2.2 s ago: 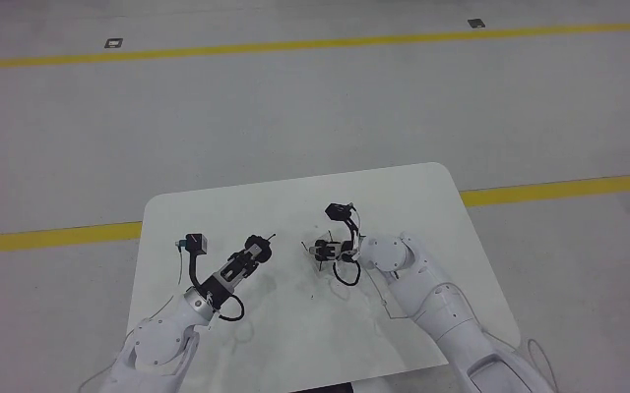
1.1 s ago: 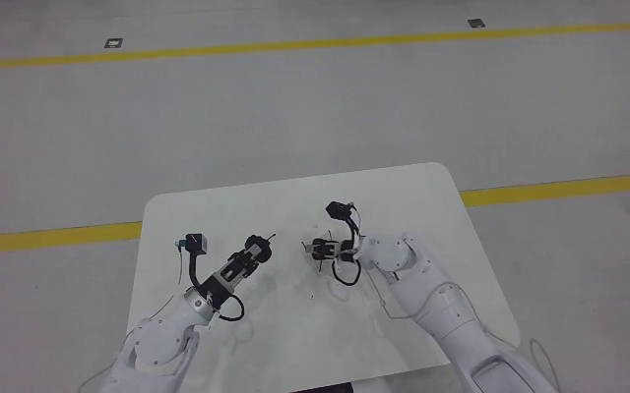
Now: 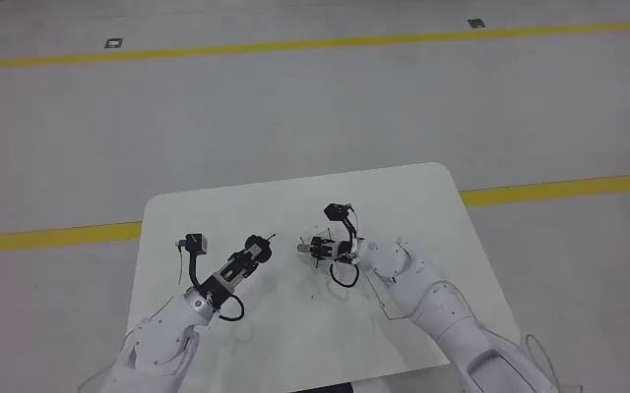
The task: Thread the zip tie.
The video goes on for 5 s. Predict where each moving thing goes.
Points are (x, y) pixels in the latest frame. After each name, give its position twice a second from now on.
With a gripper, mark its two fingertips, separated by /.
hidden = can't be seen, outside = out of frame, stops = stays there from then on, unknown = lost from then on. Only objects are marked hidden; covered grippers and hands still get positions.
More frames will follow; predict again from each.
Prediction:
robot's right gripper: (298, 247)/(313, 247) (296, 248)/(309, 247) (297, 247)/(307, 247) (297, 247)/(309, 246) (295, 247)/(307, 246) (299, 245)/(304, 245) (302, 244)/(303, 244) (302, 245)/(307, 245) (298, 248)/(305, 247) stops

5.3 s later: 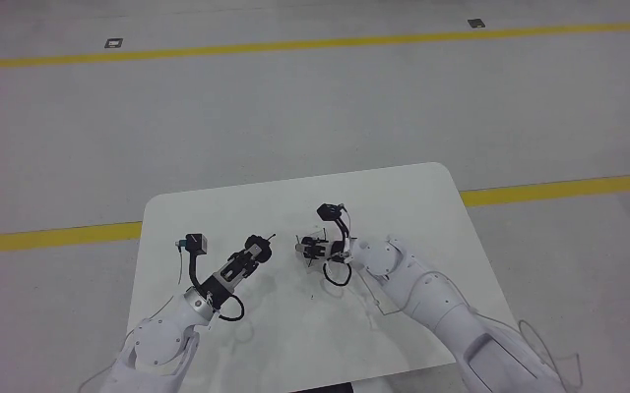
black zip tie: (303, 251) (302, 251) (301, 252) (300, 252) (301, 250) (304, 244) (311, 232) (318, 230) (325, 228) (355, 226) (363, 222)
robot's right gripper: (298, 247)/(300, 247) (296, 248)/(303, 247) (298, 247)/(300, 247) (299, 247)/(299, 247) (299, 246)/(299, 246) (300, 241)/(300, 241) (309, 227)/(309, 227) (309, 227)/(309, 227) (323, 221)/(323, 221) (360, 219)/(359, 219) (360, 218)/(360, 218)

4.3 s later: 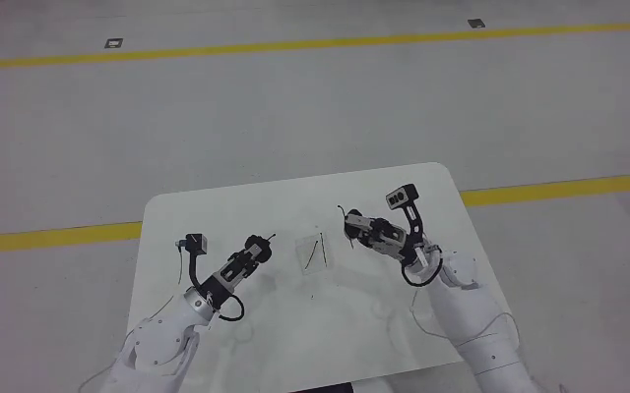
black zip tie: (346, 226) (363, 225) (362, 217) (339, 209) (328, 210) (315, 207) (312, 204) (308, 205) stops
black zip tie: (259, 248) (259, 247) (262, 247) (266, 246) (267, 244) (269, 242) (271, 245) stops
robot's right gripper: (344, 218)/(344, 218) (360, 218)/(360, 218) (361, 209)/(360, 209) (333, 201)/(333, 202) (330, 201)/(330, 201) (315, 199)/(315, 199) (316, 196)/(316, 196) (308, 198)/(308, 198) stops

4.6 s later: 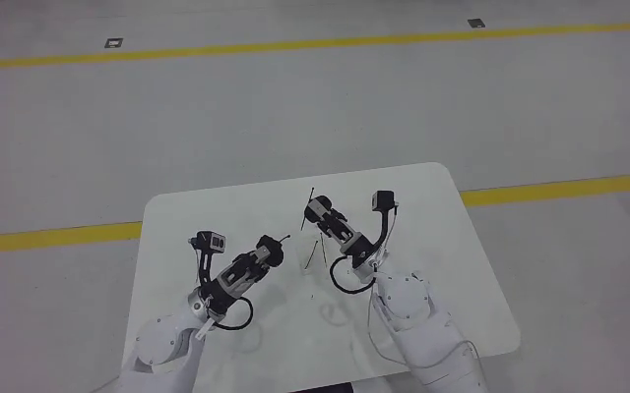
black zip tie: (307, 209) (307, 209) (307, 209) (307, 209) (308, 207) (307, 207) (306, 207) (306, 207) (310, 207) (320, 205) (319, 207)
robot's right gripper: (310, 201)/(310, 201) (310, 201)/(310, 201) (310, 201)/(310, 201) (310, 201)/(310, 201) (313, 196)/(314, 197) (311, 198)/(311, 198) (309, 200)/(310, 200) (309, 200)/(310, 200) (312, 197)/(313, 197) (324, 198)/(325, 198) (322, 200)/(322, 200)

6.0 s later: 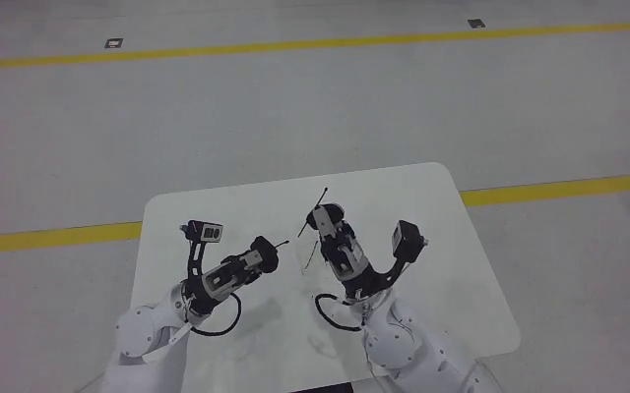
robot's right gripper: (317, 205)/(317, 205) (315, 214)/(316, 213) (320, 213)/(320, 213) (323, 218)/(323, 218) (309, 213)/(309, 212) (314, 218)/(315, 218) (314, 218)/(315, 218) (312, 217)/(313, 217) stops

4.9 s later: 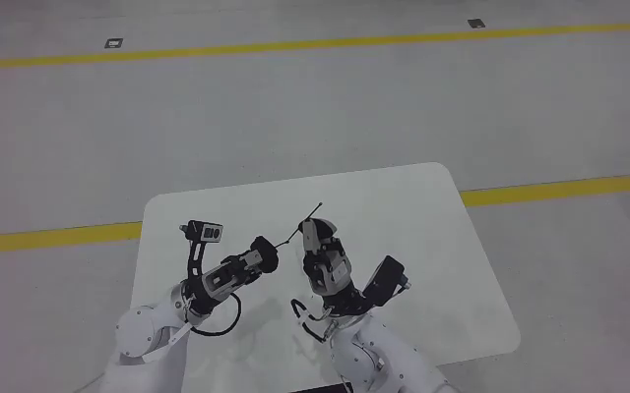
black zip tie: (305, 222) (305, 222) (305, 223) (305, 223) (305, 223) (302, 224) (299, 225) (298, 226) (293, 229) stops
robot's right gripper: (309, 217)/(309, 217) (313, 217)/(313, 217) (307, 219)/(308, 218) (310, 219)/(310, 219) (310, 219)/(311, 218) (306, 219)/(307, 219) (304, 220)/(305, 219) (304, 221)/(304, 220) (297, 223)/(298, 222) (298, 223)/(298, 223) (290, 233)/(311, 214)

